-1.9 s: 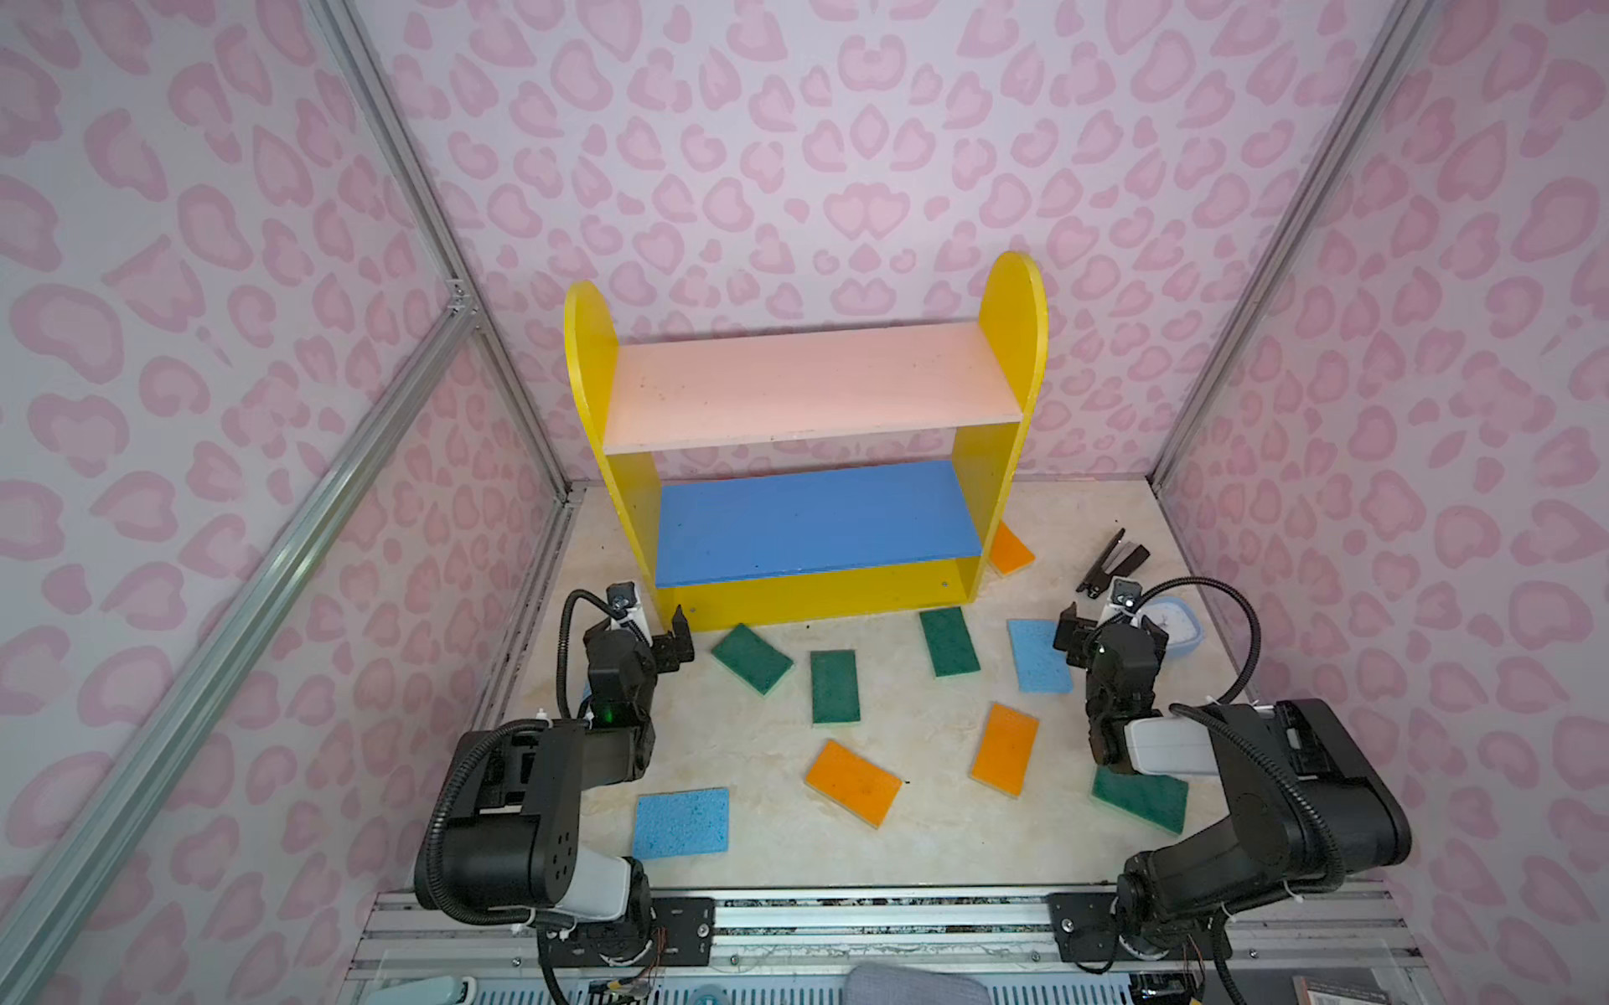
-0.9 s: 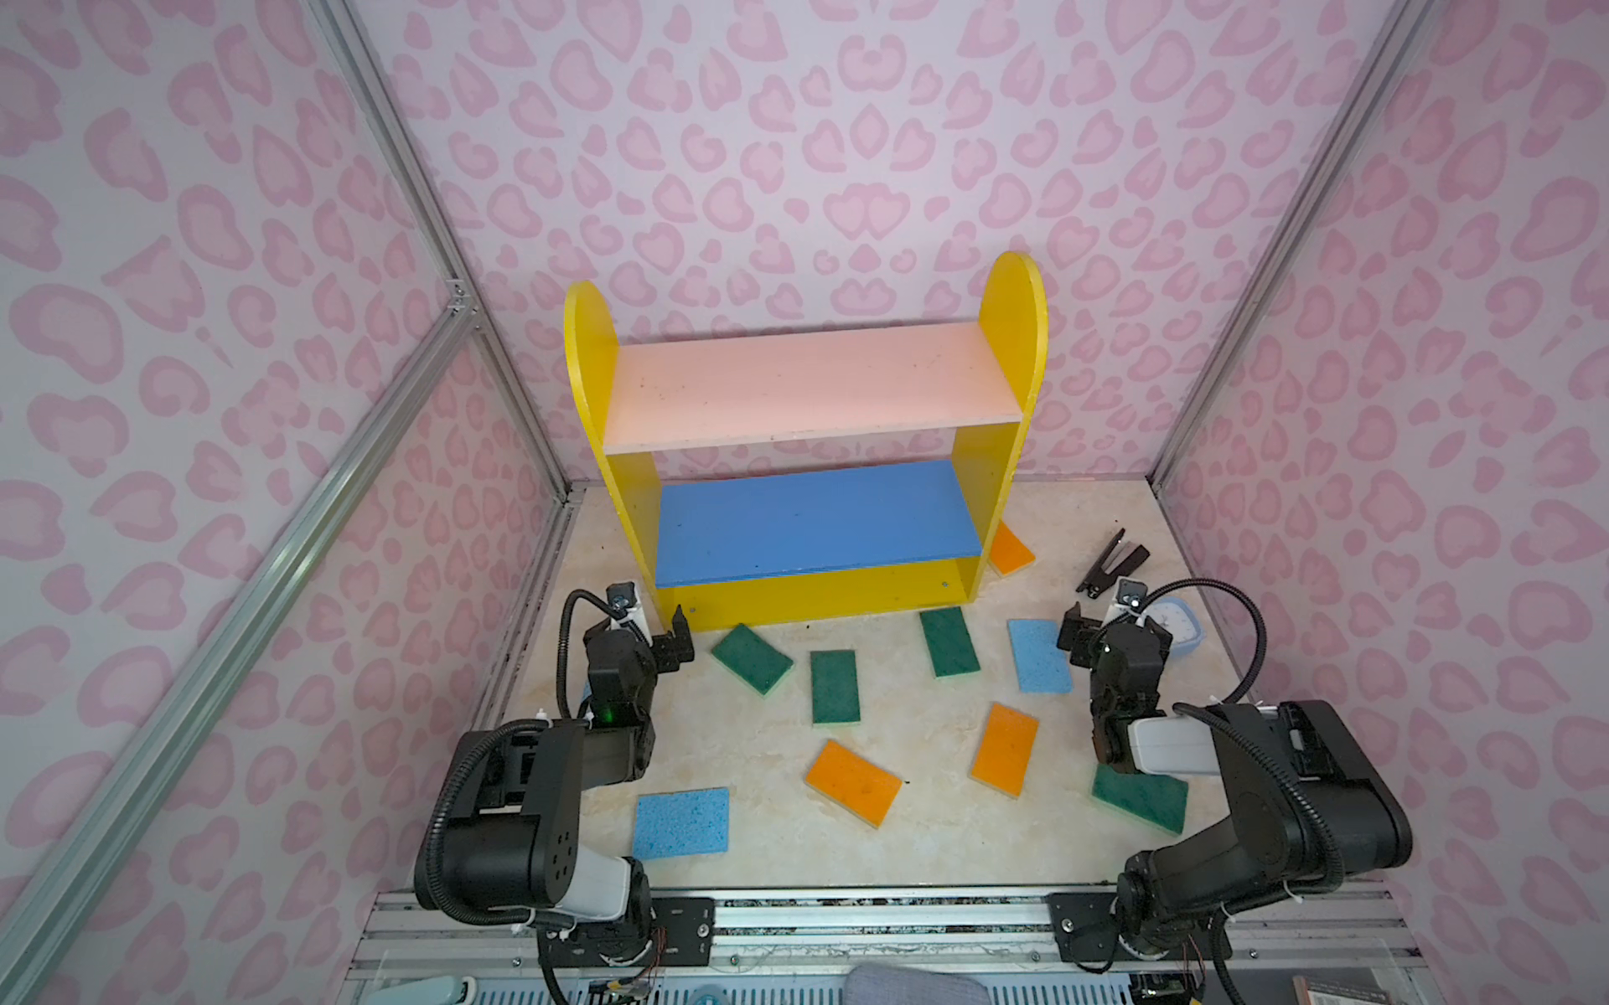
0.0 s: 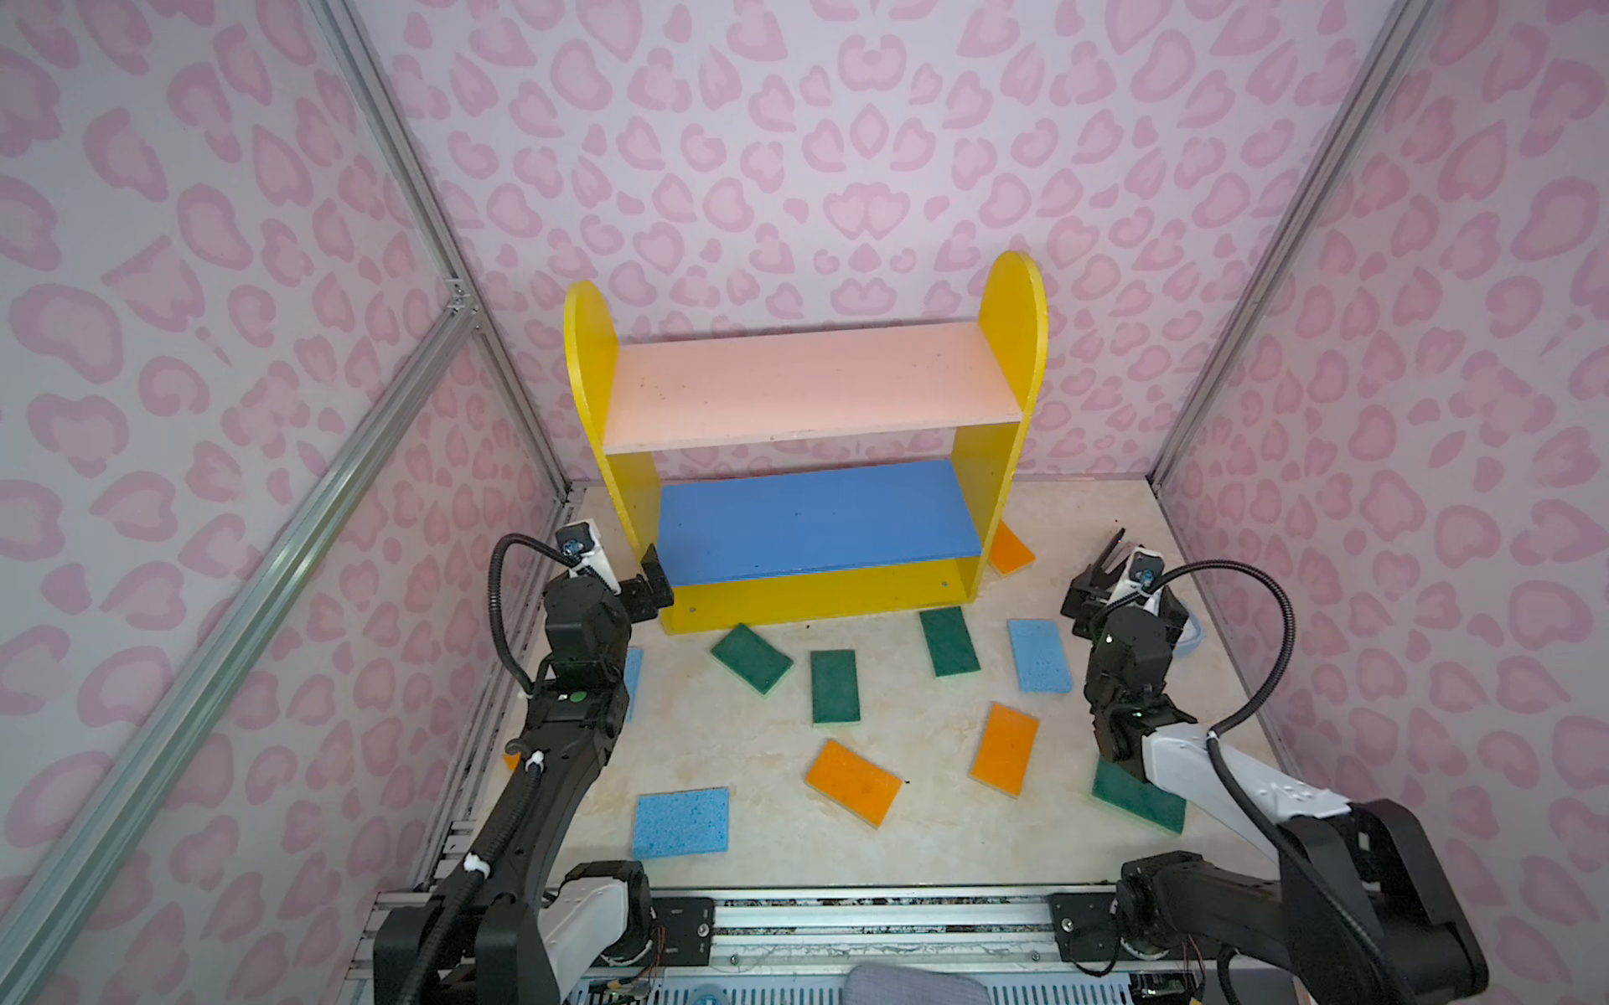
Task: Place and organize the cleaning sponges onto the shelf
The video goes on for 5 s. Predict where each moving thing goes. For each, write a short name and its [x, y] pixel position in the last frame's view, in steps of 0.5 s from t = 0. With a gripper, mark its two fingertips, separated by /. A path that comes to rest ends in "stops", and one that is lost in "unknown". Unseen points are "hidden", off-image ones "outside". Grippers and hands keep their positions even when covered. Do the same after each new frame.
green sponge: [752, 658] [752, 658] [752, 658] [752, 658] [757, 658] [769, 656] [795, 656] [813, 645] [827, 638] [832, 641] [842, 626]
robot's left gripper: [586, 564]/[654, 549] [646, 654]/[710, 632] [703, 709]/[741, 683] [735, 699]/[763, 676] [748, 681]/[762, 669] [759, 672]/[761, 671] [790, 676]/[792, 675] [808, 663]/[810, 662] [817, 657]/[818, 656] [821, 661]/[823, 660] [775, 674]/[821, 656]
robot's right gripper: [1092, 571]/[1162, 591] [1066, 609]/[1121, 622] [982, 649]/[1025, 655] [973, 634]/[1013, 646] [967, 632]/[1007, 645] [951, 628]/[990, 639] [898, 665]/[921, 670] [858, 674]/[873, 676] [849, 673]/[864, 674] [854, 666]/[858, 666] [865, 651]/[865, 651]

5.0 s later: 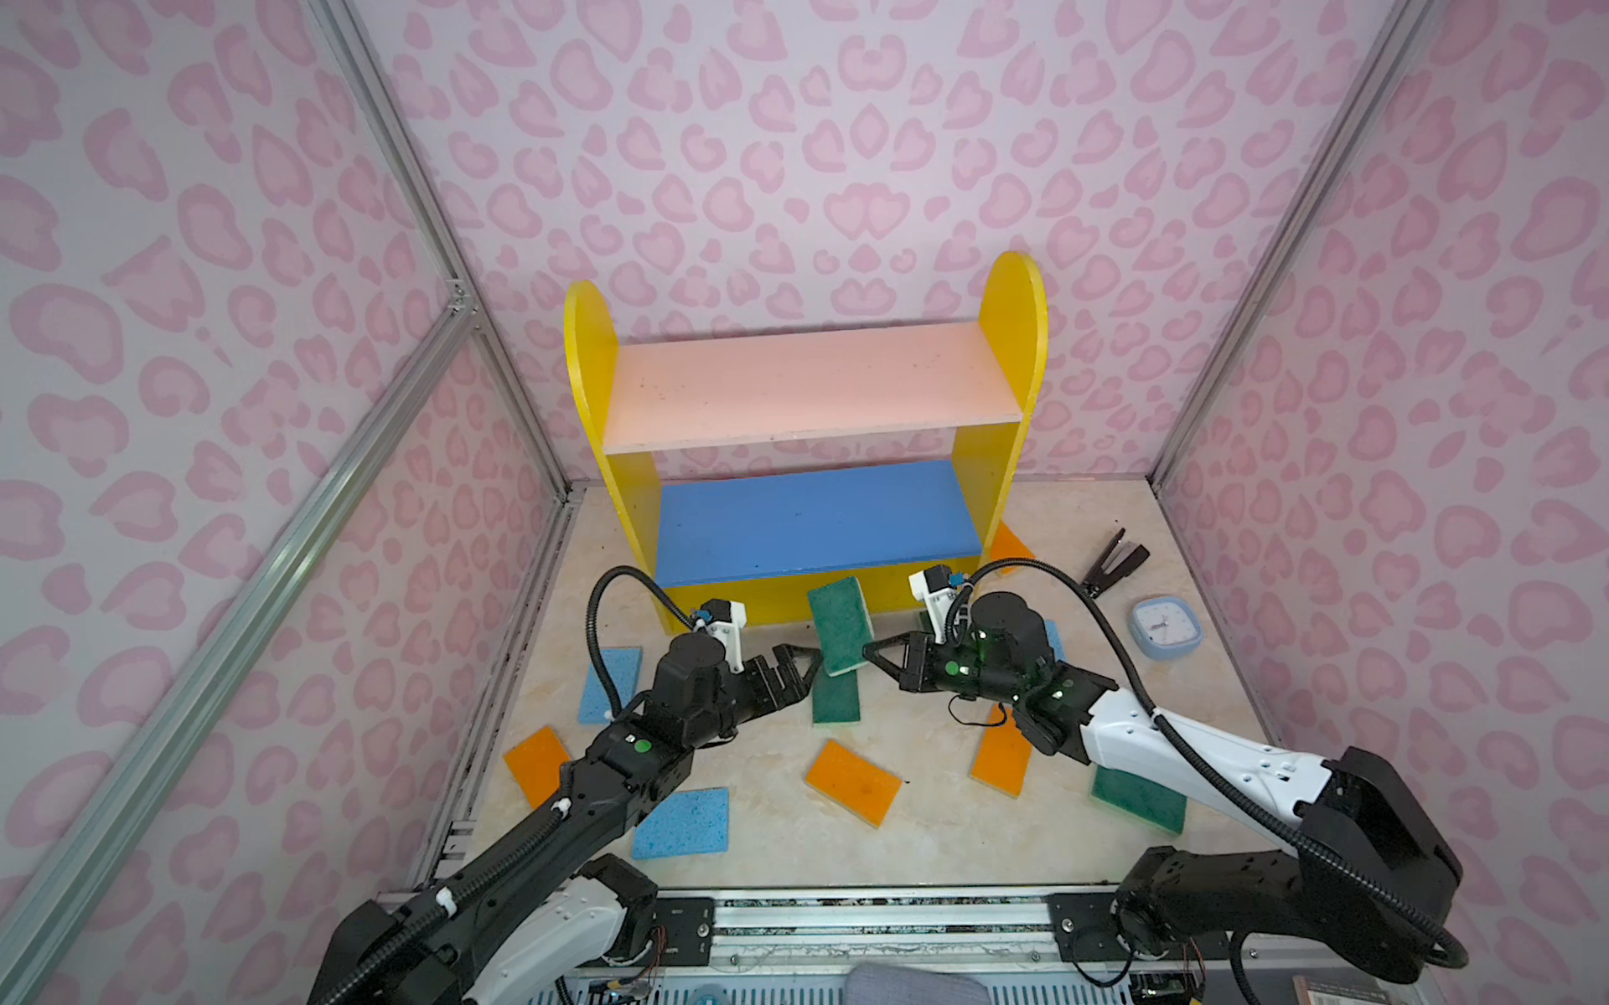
green sponge: [842, 626] [821, 575] [773, 489] [712, 410] [668, 397] [641, 397] [651, 402] [644, 405] stops
robot's left gripper: [775, 674]/[821, 656] [725, 695]/[773, 671] [715, 698]/[763, 674] [702, 692]/[753, 668] [693, 692]/[745, 667] stops
robot's right gripper: [865, 651]/[865, 651] [853, 615]/[855, 614] [802, 518]/[803, 517] [735, 441]/[737, 440] [690, 430]/[691, 431] [667, 430]/[668, 430] [658, 422]/[669, 426] [657, 425]/[658, 426] [653, 426]/[654, 426] [652, 419]/[654, 420] [644, 431]/[662, 436]

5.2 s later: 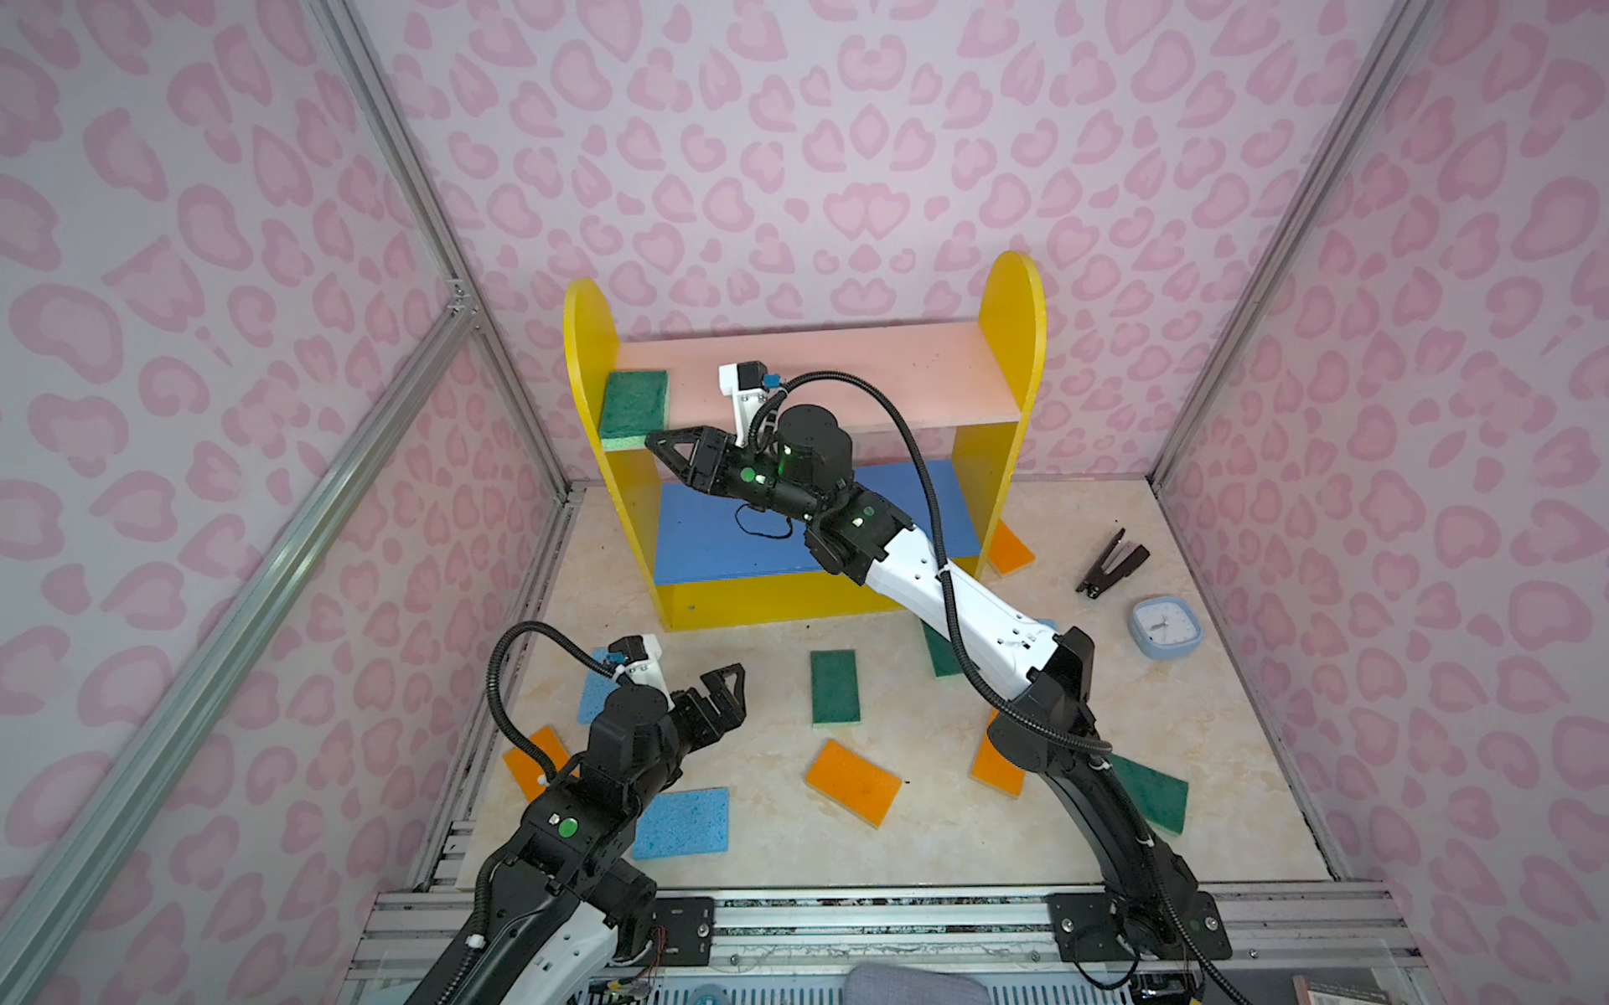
green sponge: [835, 686] [835, 686] [835, 686] [835, 686] [835, 686] [835, 686] [835, 686] [835, 686] [835, 686] [831, 675] [816, 652]
robot's left gripper: [687, 693]/[741, 668] [686, 693]/[740, 669] [685, 691]/[739, 667] [684, 691]/[739, 666] [697, 705]/[746, 688] [744, 728]/[783, 716] [776, 721]/[816, 708] [793, 715]/[826, 703] [810, 711]/[823, 706] [818, 694]/[819, 694] [793, 672]/[794, 671]
robot's right gripper: [650, 437]/[664, 441] [653, 434]/[662, 437] [641, 435]/[662, 441] [652, 462]/[679, 469] [698, 509]/[731, 508] [844, 629]/[871, 626] [911, 658]/[937, 661] [919, 662]/[944, 666] [919, 663]/[944, 667] [909, 673]/[934, 675] [867, 691]/[891, 691]

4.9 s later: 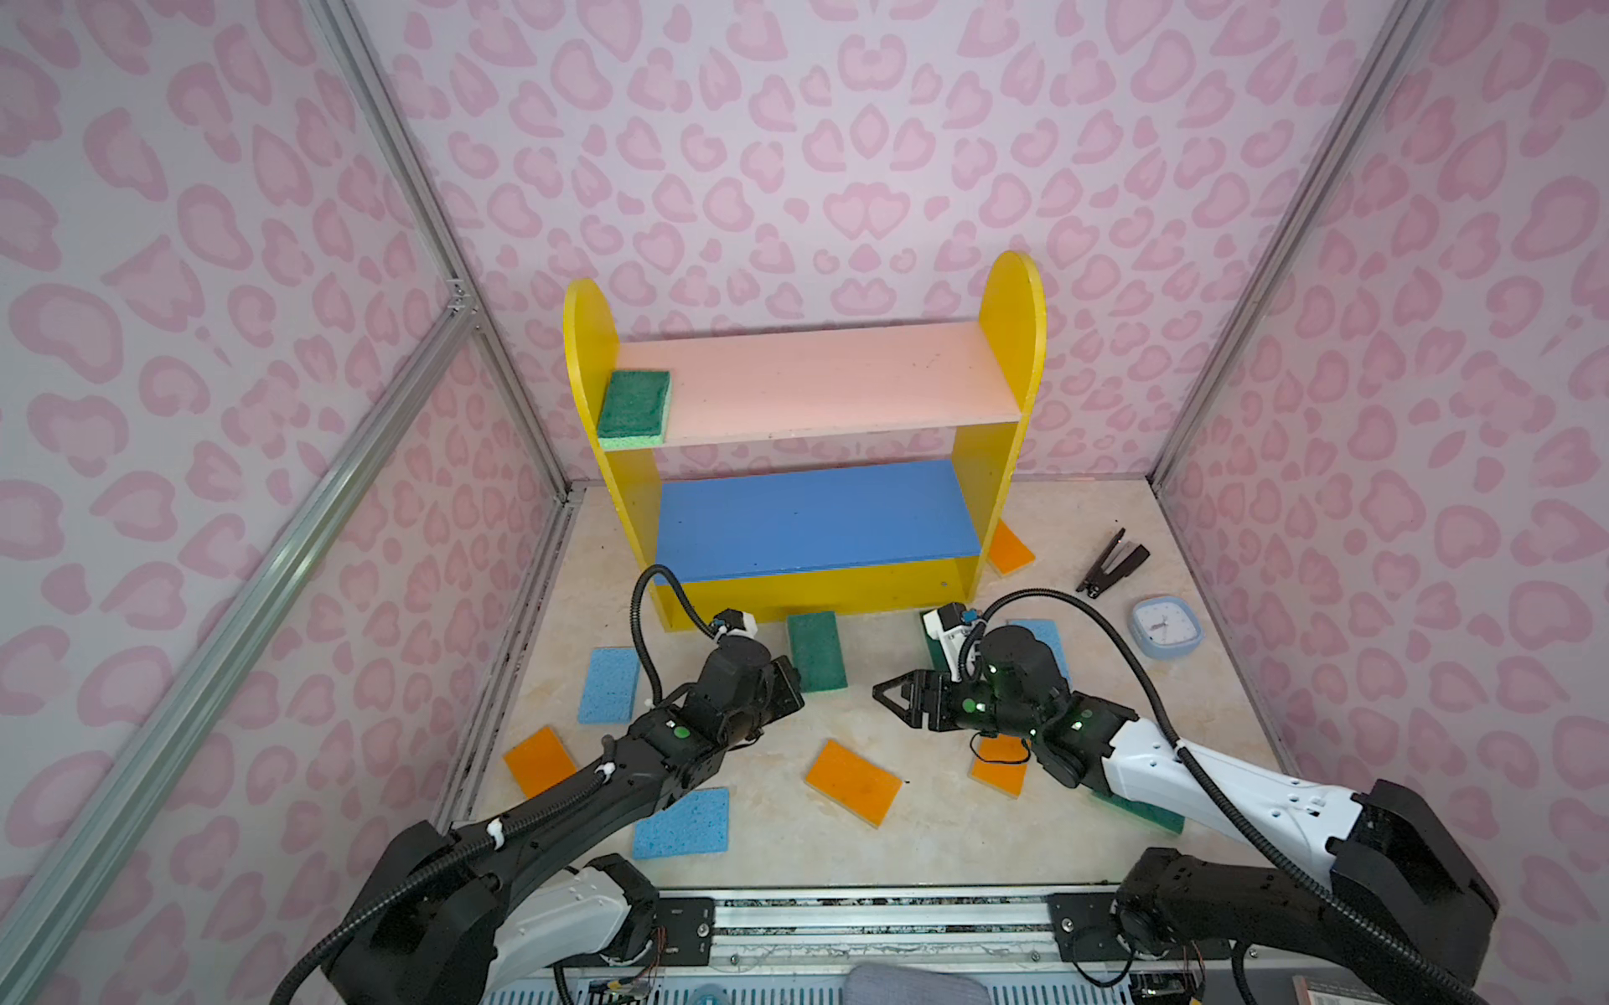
green sponge: [817, 653] [812, 648] [814, 638] [816, 628] [811, 599] [783, 493] [712, 428] [694, 399] [692, 376] stops
robot's left gripper: [798, 675]/[799, 674] [793, 673]/[794, 672] [792, 673]/[794, 672] [774, 684]/[801, 668] [719, 714]/[770, 686] [709, 717]/[761, 689] stops
robot's right gripper: [875, 691]/[901, 691] [838, 683]/[857, 683] [831, 679]/[843, 680] [835, 675]/[836, 675] [848, 639]/[849, 639] [818, 539]/[820, 538] [740, 446]/[745, 447] [715, 435]/[717, 435] [727, 410]/[728, 411] stops

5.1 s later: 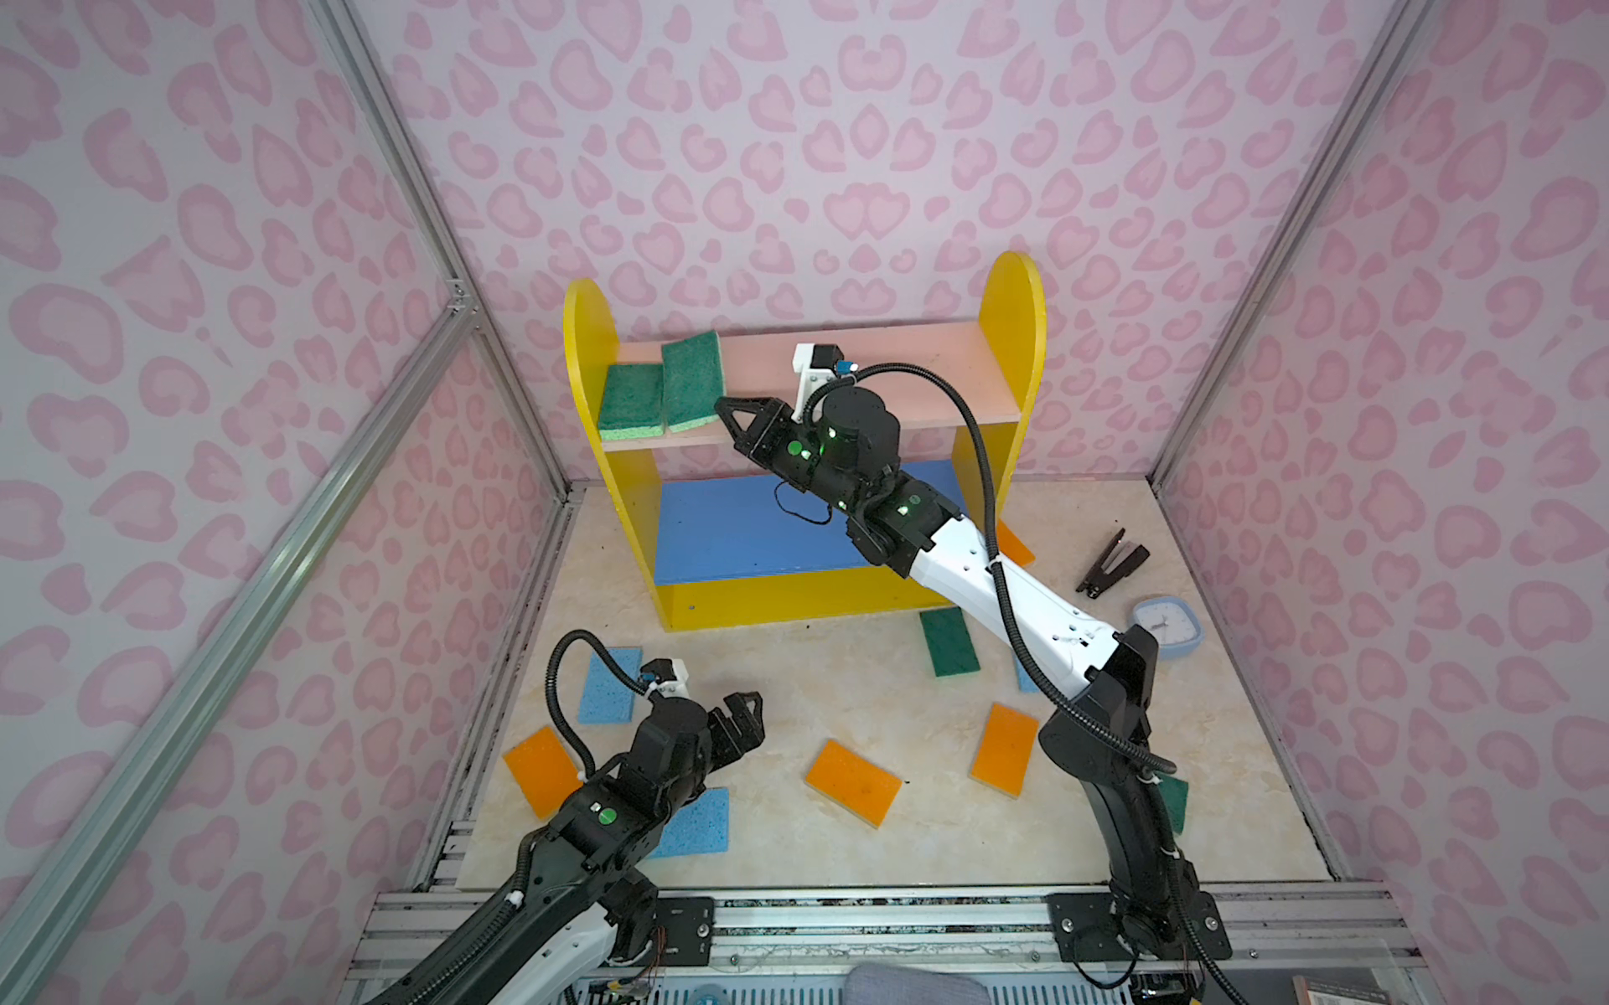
robot's left gripper: [707, 722]/[759, 697] [707, 723]/[758, 697] [706, 723]/[758, 697] [706, 724]/[758, 698] [706, 724]/[758, 698] [707, 723]/[758, 697] [707, 721]/[758, 695] [705, 715]/[758, 692] [737, 730]/[795, 714] [805, 707]/[856, 695] [876, 678]/[924, 670]
robot's right gripper: [718, 402]/[721, 404] [714, 401]/[722, 407] [698, 399]/[718, 413] [705, 407]/[733, 417] [722, 412]/[733, 415] [713, 406]/[724, 408] [698, 400]/[730, 406] [721, 420]/[757, 421] [806, 516]/[841, 508] [963, 611]/[989, 615] [1011, 635]/[1029, 650]

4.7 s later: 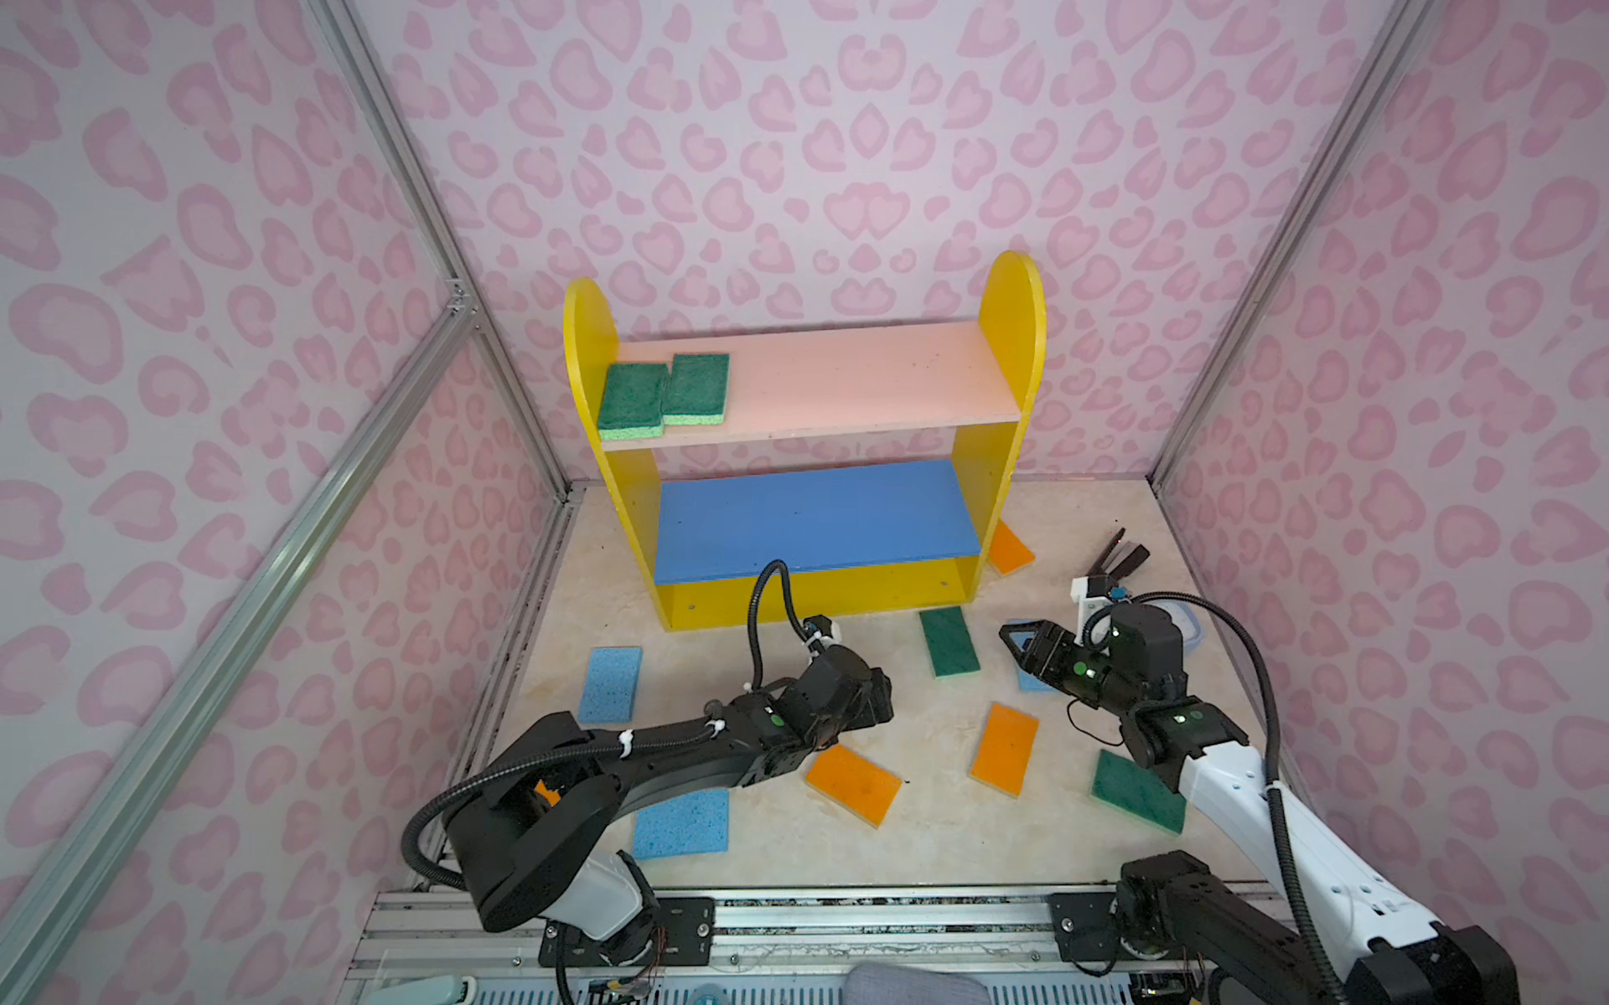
green sponge: [948, 641] [948, 641] [951, 639] [952, 640] [938, 642] [900, 638] [861, 638] [822, 638] [813, 634] [820, 600] [825, 523]
robot's left gripper: [839, 693]/[890, 684] [903, 665]/[943, 658] [930, 655]/[964, 650] [942, 654]/[949, 652] [932, 652]/[934, 651] [874, 649]/[876, 648] [807, 650]/[809, 649] [802, 656]/[804, 655] [799, 654]/[802, 653] [743, 671]/[794, 652] [717, 700]/[772, 680]
robot's right gripper: [1001, 630]/[1023, 643] [1012, 640]/[1030, 655] [1010, 640]/[1028, 655] [1012, 642]/[1030, 657] [1008, 645]/[1028, 660] [931, 662]/[948, 668] [851, 655]/[871, 657] [839, 661]/[856, 662] [842, 663]/[844, 663] [853, 635]/[854, 635] [859, 556]/[860, 555]

